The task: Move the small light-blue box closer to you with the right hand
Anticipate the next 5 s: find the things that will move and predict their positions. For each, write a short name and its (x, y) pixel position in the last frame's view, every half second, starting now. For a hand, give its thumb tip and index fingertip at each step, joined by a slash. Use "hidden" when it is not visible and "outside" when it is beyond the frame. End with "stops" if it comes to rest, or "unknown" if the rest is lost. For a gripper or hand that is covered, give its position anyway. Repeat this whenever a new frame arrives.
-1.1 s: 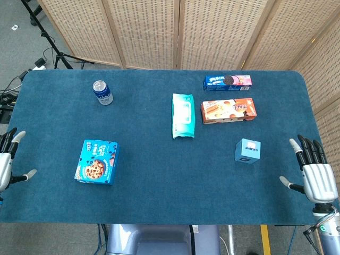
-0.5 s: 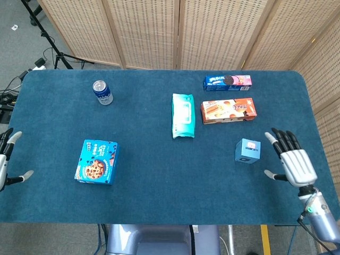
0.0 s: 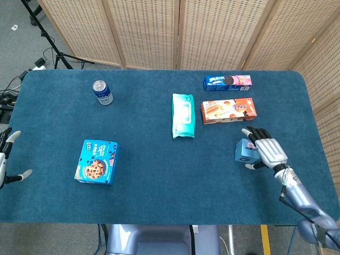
small light-blue box: (248, 151) (245, 152) (234, 160) (217, 182) (216, 179) (217, 174) (217, 174) (215, 175) (211, 182) (211, 181) (212, 174)
right robot hand: (246, 165)/(242, 130) (242, 160)/(241, 134) (231, 168)/(229, 145) (213, 190)/(208, 164) (214, 184)/(206, 151) (219, 180)/(208, 145) (222, 188)/(211, 156) (219, 187)/(211, 159) (216, 191)/(207, 163) (215, 186)/(207, 154) (222, 180)/(214, 143)

